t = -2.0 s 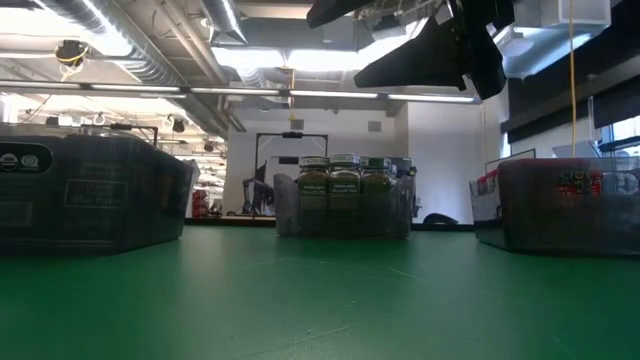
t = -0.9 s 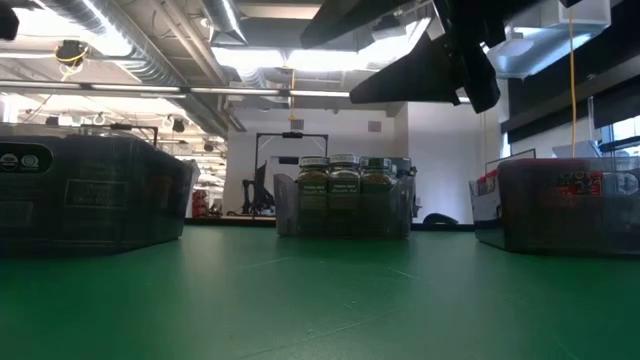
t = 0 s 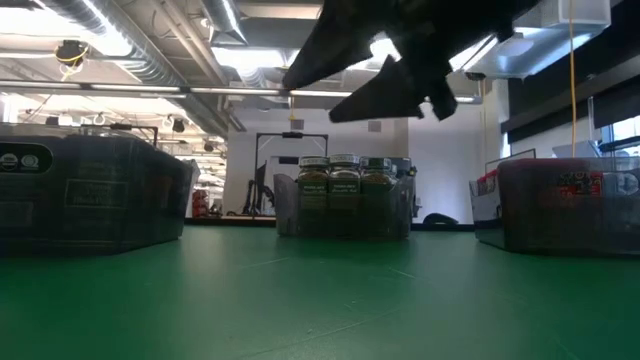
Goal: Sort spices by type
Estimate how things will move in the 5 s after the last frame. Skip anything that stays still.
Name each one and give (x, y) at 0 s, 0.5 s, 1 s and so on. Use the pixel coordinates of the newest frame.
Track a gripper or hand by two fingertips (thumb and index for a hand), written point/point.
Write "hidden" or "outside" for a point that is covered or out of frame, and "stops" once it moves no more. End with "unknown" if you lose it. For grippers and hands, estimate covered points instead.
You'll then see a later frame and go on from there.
smoked paprika tin with red lid: hidden hidden hidden hidden hidden hidden (418, 142) (422, 152) (407, 195) (404, 192) (403, 191)
robot's left gripper: outside outside outside outside outside (86, 56)/outside (367, 162)/(394, 138) (383, 175)/(404, 165) (379, 171)/(413, 150) (333, 44)/outside (204, 41)/outside
robot's right gripper: (291, 86)/(334, 118) (282, 92)/(318, 119) (286, 102)/(317, 128) (283, 102)/(311, 131) outside/(360, 57) outside/(490, 20) outside/(626, 57) outside/(622, 53) outside/(620, 53) outside/(621, 47) outside/(547, 26)

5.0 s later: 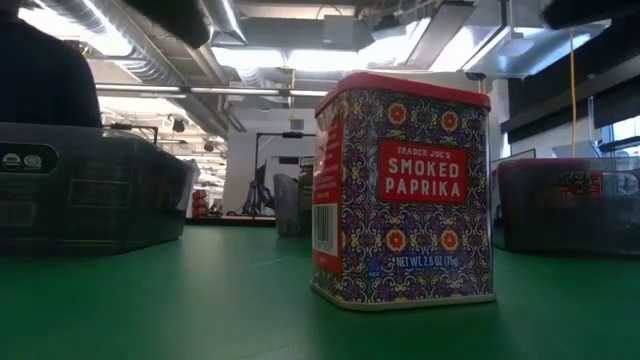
smoked paprika tin with red lid: (403, 191) (403, 191) (408, 191) (448, 145) (498, 108) (562, 83) (626, 58) (606, 122) (604, 133) (594, 119) (596, 110)
robot's left gripper: (204, 41)/outside (144, 64)/outside (153, 69)/outside (168, 64)/outside (161, 43)/outside (168, 42)/outside (186, 28)/outside (195, 17)/outside (219, 7)/outside (213, 5)/outside (150, 7)/outside
robot's right gripper: outside/(547, 26) (456, 47)/(404, 101) (442, 130)/(388, 156) (416, 128)/(386, 147) outside/(527, 49) outside outside (598, 95)/(633, 100) (594, 106)/(634, 110) (569, 104)/(608, 106) (577, 96)/(617, 97)

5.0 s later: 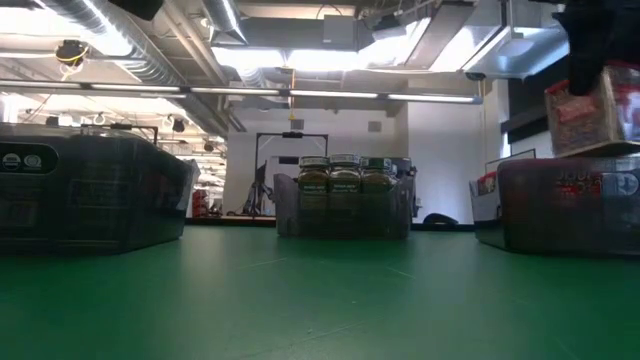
smoked paprika tin with red lid: (596, 110) (597, 110) (596, 127) (596, 154) (596, 199) stops
wooden stick: hidden hidden hidden hidden hidden hidden hidden hidden hidden (249, 173) (310, 156)
hand on the left: outside outside outside outside outside outside outside (242, 208)/(240, 217) (220, 195)/(215, 201) (207, 193)/(198, 197) (228, 212)/(219, 216)
hand on the right: outside outside outside outside outside outside outside outside outside (401, 175)/(411, 173) (381, 138)/(389, 129)
robot's left gripper: (150, 7)/outside (144, 3)/outside outside outside outside (131, 0)/outside (275, 68)/(269, 62) (283, 115)/(291, 116) (303, 135)/(314, 135) (310, 176)/(320, 178) (314, 195)/(320, 196)
robot's right gripper: (577, 96)/(617, 97) (561, 99)/(596, 97) (589, 117)/(626, 112) (572, 137)/(611, 134) (574, 167)/(615, 157) (578, 124)/(615, 113) (484, 87)/(500, 89) (479, 102)/(490, 95) (496, 140)/(506, 126) (487, 144)/(495, 131) (494, 164)/(502, 149)

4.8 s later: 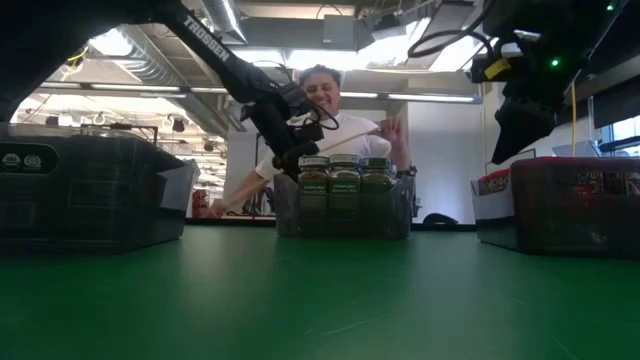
smoked paprika tin with red lid: hidden hidden hidden (326, 140) (424, 85) (483, 98) (505, 131) (509, 139) (530, 122) (544, 118) (555, 118)
wooden stick: (310, 156) hidden (412, 202) (418, 195) (419, 201) (407, 202) (390, 182) (390, 156) (395, 151) hidden hidden
hand on the left: (220, 210)/(211, 215) (240, 216)/(230, 218) outside outside outside outside outside outside outside outside outside
hand on the right: (375, 132)/(383, 123) (390, 146)/(397, 138) (462, 200)/(470, 205) outside outside (432, 203)/(440, 209) (428, 174)/(438, 180) (429, 136)/(440, 140) (428, 117)/(437, 122) outside outside
robot's left gripper: (311, 190)/(319, 191) (313, 196)/(319, 198) (309, 200)/(313, 202) (325, 132)/(330, 136) (419, 60)/(428, 59) (480, 67)/(500, 78) (503, 109)/(520, 131) (514, 104)/(530, 128) (529, 88)/(549, 111) (539, 96)/(558, 116) (544, 99)/(565, 116)
robot's right gripper: (493, 161)/(501, 146) (492, 165)/(499, 151) (495, 168)/(501, 156) (486, 125)/(491, 119) (559, 75)/(559, 80) outside/(628, 54) outside/(635, 51) outside/(633, 48) stops

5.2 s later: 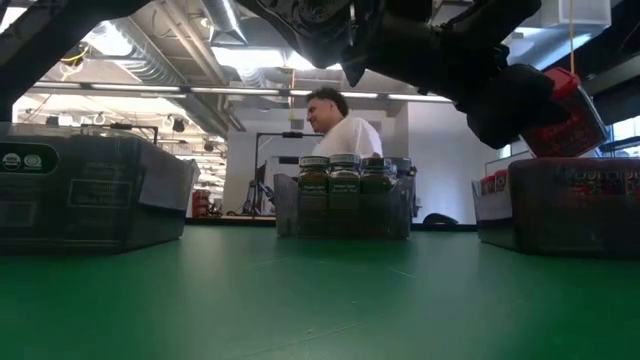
smoked paprika tin with red lid: (560, 118) (534, 94) (487, 123) (493, 127) (510, 141) (521, 145) (529, 136) (528, 114) (521, 116) (486, 145) (473, 155)
translucent grey bin with paprika label: (574, 206) (574, 206) (574, 206) (574, 206) (582, 205) (600, 205) (618, 204) (626, 203) stops
robot's left gripper: (546, 98)/(568, 114) (526, 60)/(550, 75) (479, 100)/(503, 107) (484, 109)/(509, 114) (504, 122)/(529, 125) (521, 136)/(544, 134) (545, 126)/(564, 122) (524, 107)/(545, 102) (506, 116)/(524, 109) (483, 131)/(500, 130) (471, 140)/(487, 141)
robot's right gripper: outside/(633, 48) outside/(634, 49) outside/(635, 49) outside/(635, 49) outside/(635, 48) outside/(636, 48) outside/(631, 57) outside/(637, 82) outside outside outside

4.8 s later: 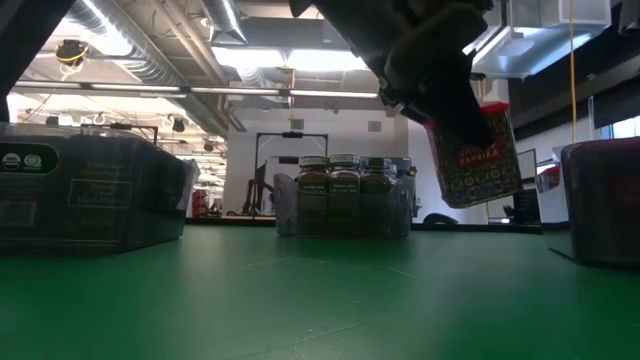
smoked paprika tin with red lid: (473, 155) (473, 155) (473, 155) (473, 155) (474, 155) (475, 155) (476, 155) (474, 157) (465, 165) (456, 172) (453, 175)
robot's left gripper: (471, 140)/(487, 141) (471, 140)/(487, 142) (471, 141)/(487, 142) (471, 141)/(487, 142) (471, 141)/(487, 142) (471, 141)/(488, 142) (472, 141)/(488, 142) (473, 140)/(489, 141) (472, 140)/(489, 141) (451, 159)/(463, 163) (453, 158)/(465, 161)
robot's right gripper: outside outside outside outside (632, 167)/(632, 167) outside outside (607, 138)/(607, 138) (590, 155)/(590, 155) (590, 185)/(590, 185) (591, 188)/(591, 188)

